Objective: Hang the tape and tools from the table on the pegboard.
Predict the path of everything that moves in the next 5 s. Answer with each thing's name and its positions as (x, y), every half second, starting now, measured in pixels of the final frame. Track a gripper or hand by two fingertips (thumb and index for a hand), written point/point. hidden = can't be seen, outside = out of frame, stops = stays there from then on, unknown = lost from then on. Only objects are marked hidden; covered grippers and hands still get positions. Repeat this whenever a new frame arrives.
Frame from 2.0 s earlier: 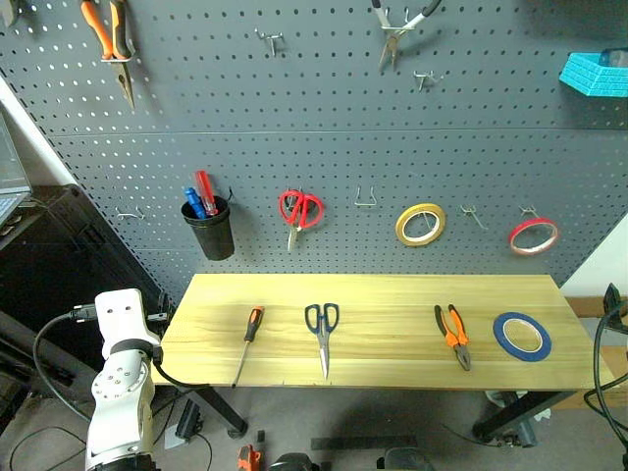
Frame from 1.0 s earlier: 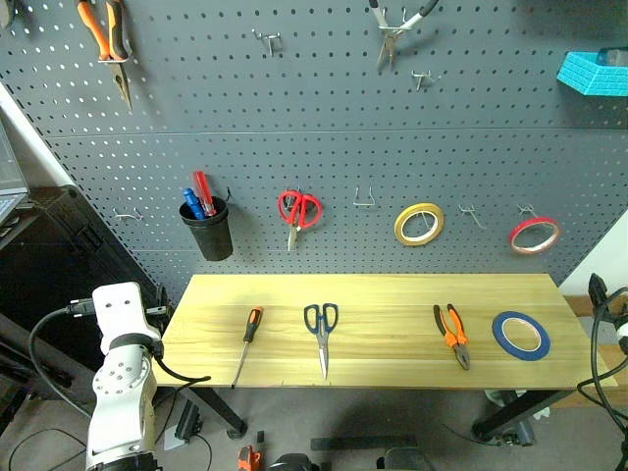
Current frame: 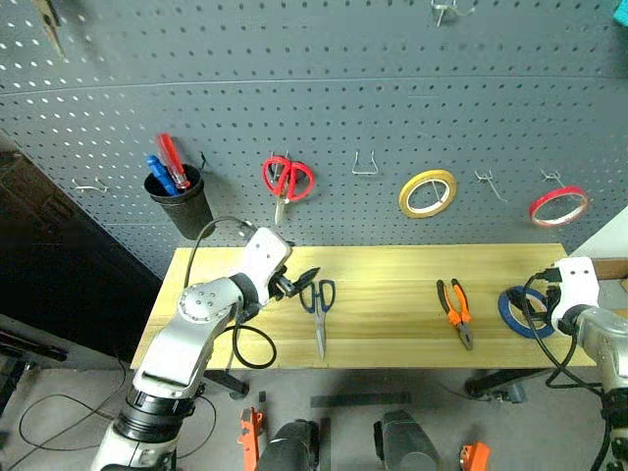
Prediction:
blue tape roll: (527, 312) (526, 296) (523, 296) (540, 257) (499, 195) (496, 171) (452, 188) (432, 183) (423, 181) (428, 182) (432, 180)
orange and black pliers: (456, 313) (456, 299) (453, 298) (458, 299) (450, 294) (441, 289) (432, 296) (422, 294) (418, 292) stops
blue-handled scissors: (319, 312) (315, 302) (313, 301) (317, 300) (309, 298) (300, 302) (296, 309) (290, 312) stops
orange and black screwdriver: (237, 322) (230, 313) (228, 312) (232, 310) (224, 309) (216, 316) (215, 326) (208, 331) stops
left gripper: (292, 244)/(320, 268) (342, 253)/(361, 287) (342, 274)/(356, 313) (339, 251)/(357, 291) (345, 229)/(366, 269) (346, 212)/(370, 249) (329, 210)/(353, 244) (314, 253)/(330, 286) (301, 263)/(315, 294) (286, 268)/(301, 298) (270, 273)/(287, 301)
right gripper: (506, 290)/(541, 277) (495, 298)/(524, 286) (504, 298)/(518, 292) (527, 271)/(536, 266) (464, 220)/(477, 214) (462, 188)/(478, 184) (435, 252)/(478, 242) (413, 281)/(446, 271) (408, 291)/(435, 283) (410, 291)/(430, 284) (410, 288)/(426, 283)
human hand: outside (14, 376)/(40, 407) (0, 383)/(20, 405) outside outside outside outside outside outside outside outside

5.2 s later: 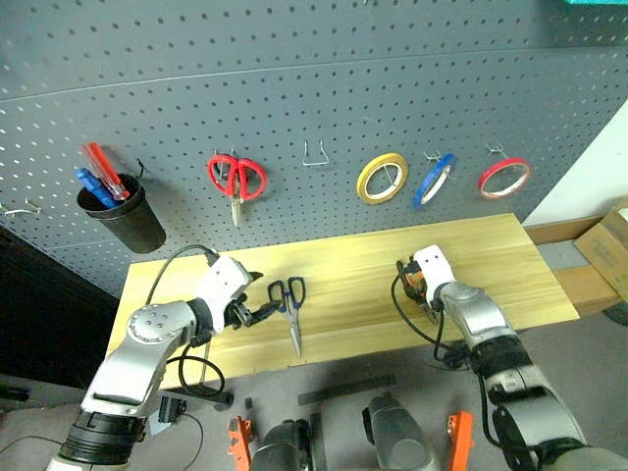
blue tape roll: (434, 180) (462, 180) (472, 179) (474, 178) (473, 178) (473, 177) (469, 176) (468, 179) (482, 182) stops
orange and black pliers: (418, 288) (376, 191) (333, 90) (337, 83) (338, 99) (339, 114) (339, 120) (345, 121) (355, 121) stops
blue-handled scissors: (290, 309) (299, 304) (304, 300) (304, 299) (303, 299) (302, 298) (301, 298) (304, 297) (308, 297) (304, 293) (298, 288)
orange and black screwdriver: (209, 328) (218, 319) (222, 314) (222, 313) (221, 313) (220, 312) (220, 312) (223, 310) stops
left gripper: (264, 275)/(281, 302) (231, 246)/(262, 265) (216, 212)/(256, 228) (213, 204)/(253, 219) (220, 200)/(259, 216) (227, 195)/(265, 212) (235, 205)/(272, 222) (262, 280)/(294, 289) (291, 304)/(311, 306) (295, 303)/(308, 305) (292, 301)/(301, 304)
right gripper: (410, 287)/(425, 283) (361, 197)/(390, 188) (312, 96)/(354, 81) (318, 89)/(360, 62) (319, 105)/(360, 79) (320, 121)/(359, 95) (333, 160)/(379, 132) (347, 280)/(374, 243) (349, 301)/(372, 264) (352, 292)/(376, 254) (356, 281)/(381, 243)

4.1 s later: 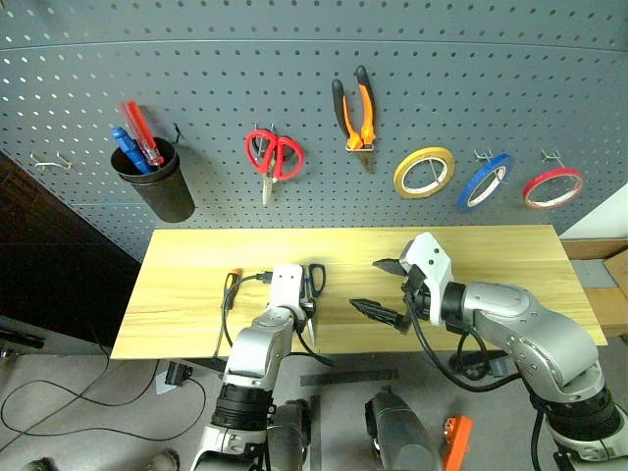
blue tape roll: (485, 183) (483, 182) (481, 181) (482, 182) (484, 181) (486, 180) (485, 180) (477, 178) (473, 176) stops
orange and black pliers: (357, 121) (356, 120) (354, 119) (356, 120) (355, 119) (353, 119) (352, 119) (349, 118) (341, 116) stops
blue-handled scissors: (309, 297) (303, 292) (296, 287) (295, 276) (286, 243) (277, 210) (268, 182) (264, 179) (259, 179) stops
orange and black screwdriver: (227, 308) (226, 308) (225, 308) (226, 308) (225, 308) (224, 308) (223, 308) (221, 309) (216, 312) (193, 280) (139, 196)
left gripper: (297, 305)/(314, 306) (294, 303)/(307, 305) (291, 301)/(300, 303) (291, 294)/(298, 297) (284, 262)/(291, 265) (277, 229)/(284, 233) (262, 210)/(279, 216) (214, 266)/(247, 273) (201, 300)/(225, 302) (190, 271)/(199, 271) (136, 186)/(146, 187)
right gripper: (349, 300)/(372, 263) (353, 290)/(377, 252) (357, 279)/(382, 241) (361, 271)/(388, 230) (363, 257)/(390, 215) (365, 243)/(392, 200) (366, 234)/(395, 191) (339, 265)/(372, 236) (313, 291)/(345, 263) (310, 285)/(337, 245) (323, 261)/(349, 216)

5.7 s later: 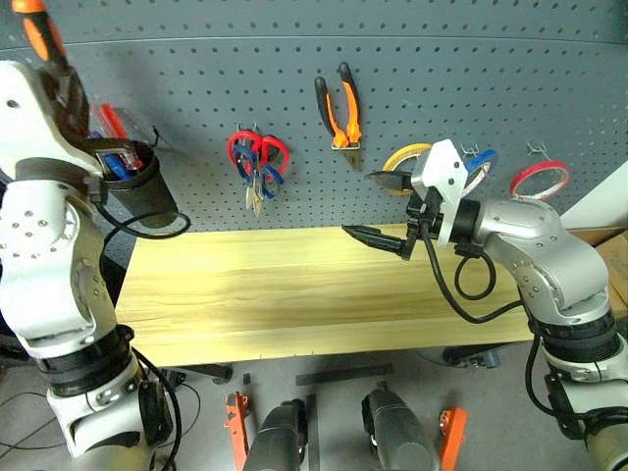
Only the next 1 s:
blue tape roll: (471, 177) (464, 183) (451, 189)
orange and black pliers: (341, 118) (337, 128) (329, 140)
blue-handled scissors: (257, 179) (256, 187) (254, 195)
orange and black screwdriver: (65, 79) (81, 127) (107, 188)
left gripper: (61, 69)/(73, 69) (101, 88)/(134, 99) (160, 113)/(219, 136)
right gripper: (341, 227)/(365, 176) (351, 233)/(374, 181) (363, 242)/(385, 191)

